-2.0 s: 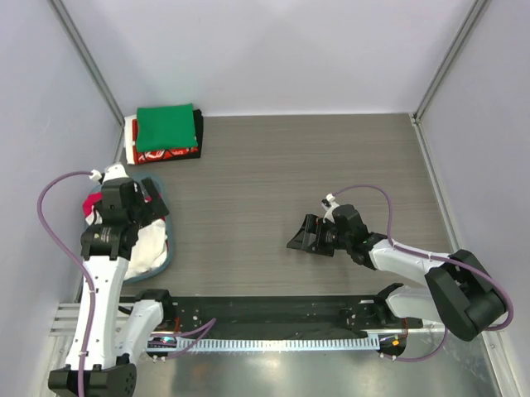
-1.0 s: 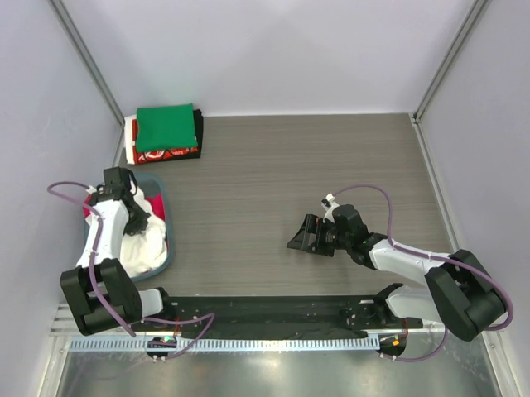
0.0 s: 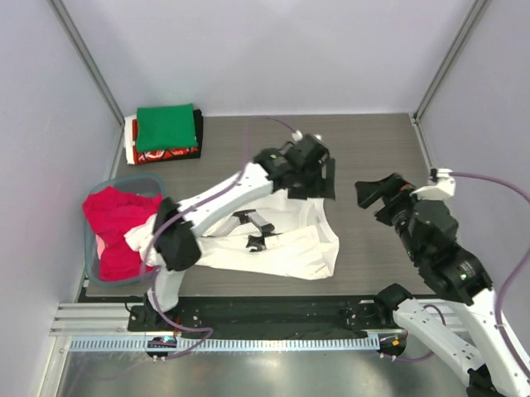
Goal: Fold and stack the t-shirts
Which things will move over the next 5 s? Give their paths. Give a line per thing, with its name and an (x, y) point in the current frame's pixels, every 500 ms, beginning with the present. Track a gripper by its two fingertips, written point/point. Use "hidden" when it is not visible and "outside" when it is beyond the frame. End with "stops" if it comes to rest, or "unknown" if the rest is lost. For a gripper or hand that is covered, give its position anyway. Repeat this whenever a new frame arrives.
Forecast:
white t-shirt with robot arm print: (253, 233) (257, 232) (260, 231) (289, 222) (303, 225) (303, 225) (303, 225) (301, 224) (299, 224) (302, 225) (305, 226)
robot's left gripper: (308, 198)/(334, 197) (230, 197)/(255, 193) (188, 223)/(213, 218) (183, 225)/(209, 219) (191, 222)/(216, 216) (191, 191)/(210, 182) (200, 203)/(215, 197) (208, 198)/(208, 198) (192, 202)/(192, 202) (192, 230)/(192, 230) (193, 230)/(193, 230)
robot's right gripper: (356, 183)/(381, 196) (321, 213)/(349, 221) (287, 214)/(310, 216) (333, 209)/(333, 209) (341, 213)/(358, 220) (320, 209)/(341, 213) (319, 219)/(340, 223) (312, 205)/(333, 209) (296, 155)/(316, 158) (279, 173)/(299, 173) (282, 183)/(295, 180)

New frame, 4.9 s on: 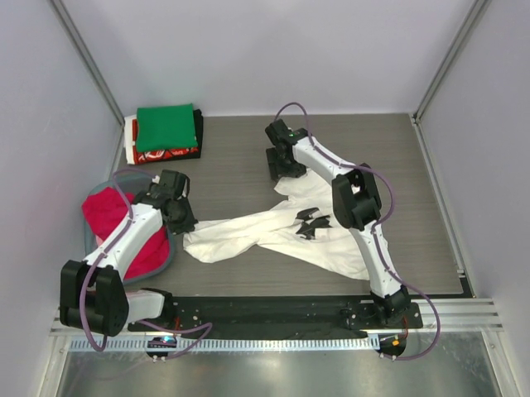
white t-shirt with robot arm print: (305, 226) (305, 226) (290, 201) (301, 185) (309, 204) (292, 240) (293, 244) (292, 234) (291, 204) (291, 192) (291, 192)
robot's left gripper: (193, 230)/(193, 230) (192, 230)/(192, 229) (184, 179)/(185, 179) (158, 156)/(159, 156) (147, 108)/(147, 107) (173, 174)/(192, 159) (193, 203)/(213, 192) (206, 218)/(225, 210) (215, 173)/(233, 167) (218, 154)/(239, 146) (225, 210)/(247, 205)
robot's right gripper: (278, 181)/(296, 177) (292, 181)/(293, 181) (349, 120)/(350, 121) (445, 128)/(445, 128) (448, 69)/(449, 69) (353, 128)/(381, 130) (339, 172)/(367, 179) (338, 191)/(363, 199) (339, 156)/(361, 166) (338, 137)/(361, 149) (369, 216)/(386, 232)

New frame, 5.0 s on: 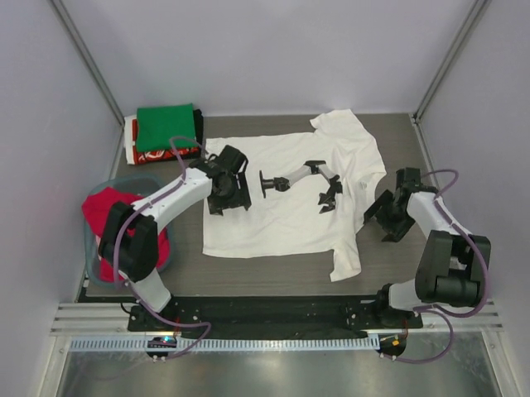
robot's left gripper: (224, 213)/(246, 208) (218, 227)/(239, 221) (203, 233)/(221, 226) (197, 231)/(215, 224) (207, 230)/(225, 224) (207, 241)/(225, 234) (209, 243)/(227, 236) (205, 237)/(218, 229) (204, 237)/(218, 229) (199, 243)/(217, 233) (192, 256)/(208, 244)
robot's right gripper: (366, 222)/(383, 238) (355, 226)/(362, 234) (375, 227)/(375, 227) (383, 216)/(399, 231) (361, 245)/(369, 253) (367, 241)/(375, 251) (365, 244)/(366, 245) (392, 234)/(392, 234) (372, 232)/(385, 248) (353, 253)/(363, 265) (357, 261)/(357, 261)

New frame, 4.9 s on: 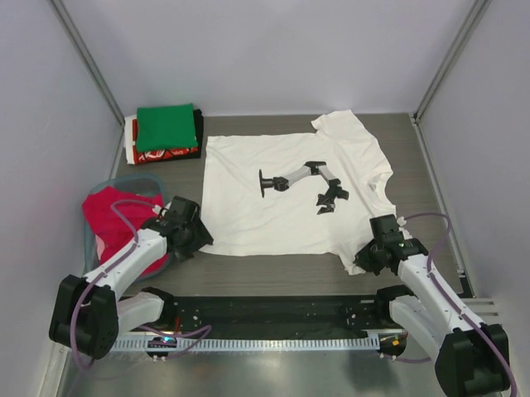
white t-shirt with robot arm print: (296, 191) (296, 191) (298, 183) (298, 175) (298, 170) (298, 169) (298, 168) (300, 162) (300, 165) stops
robot's left gripper: (193, 254)/(210, 242) (196, 255)/(204, 247) (203, 225)/(203, 225) (204, 198)/(204, 198) (197, 187)/(208, 179) (189, 210)/(207, 198) (196, 219)/(210, 208) (204, 208)/(204, 208) (197, 221)/(212, 211) (196, 221)/(211, 211) (205, 214)/(209, 211)
robot's right gripper: (356, 263)/(356, 263) (360, 251)/(360, 251) (367, 224)/(367, 224) (365, 191)/(365, 191) (351, 150)/(368, 154) (383, 203)/(400, 216) (377, 214)/(385, 221) (403, 166)/(416, 173) (382, 211)/(401, 227) (375, 182)/(386, 196) (381, 190)/(381, 190)

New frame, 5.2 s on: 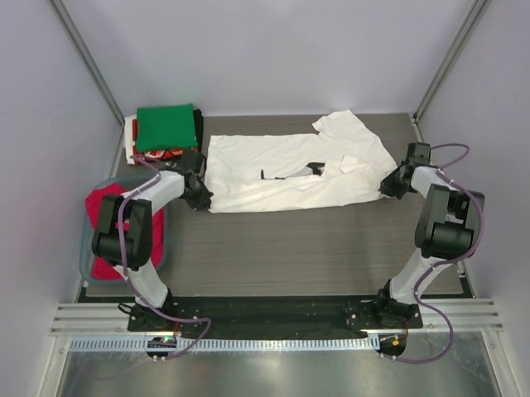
white t-shirt with robot arm print: (300, 168) (308, 165) (303, 207) (301, 209) stops
robot's left gripper: (208, 207)/(208, 207) (198, 187)/(198, 187) (189, 246)/(200, 236) (180, 226)/(197, 215) (170, 229)/(189, 220) (171, 229)/(188, 221) (171, 228)/(188, 221) (184, 193)/(200, 185) (202, 163)/(216, 159) (202, 173)/(214, 169) (209, 170)/(213, 169)
robot's right gripper: (382, 190)/(382, 191) (404, 180)/(404, 180) (388, 233)/(399, 255) (383, 180)/(400, 200) (351, 136)/(371, 146) (340, 135)/(359, 140) (343, 141)/(345, 141) (344, 147)/(344, 147) (337, 158)/(337, 158) stops

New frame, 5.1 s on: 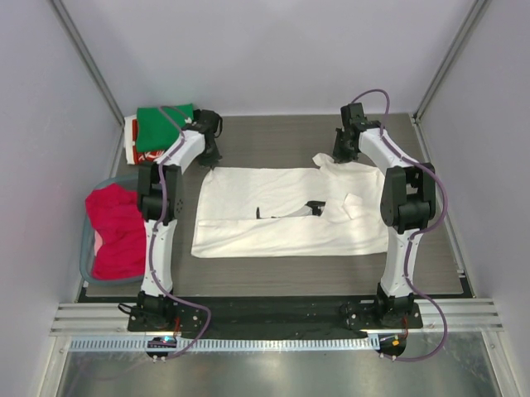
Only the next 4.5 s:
robot's left gripper: (211, 169)/(212, 169) (204, 172)/(204, 172) (199, 195)/(199, 195) (205, 149)/(205, 149) (210, 162)/(210, 161) (202, 175)/(202, 175) (180, 190)/(198, 183) (175, 189)/(195, 180) (166, 205)/(188, 197) (161, 212)/(185, 204)
robot's right gripper: (336, 162)/(336, 162) (350, 164)/(350, 164) (371, 199)/(371, 199) (380, 169)/(381, 170) (383, 166)/(383, 166) (387, 206)/(387, 207) (384, 223)/(394, 236) (348, 193)/(358, 202) (337, 201)/(346, 207) (330, 219)/(339, 223)

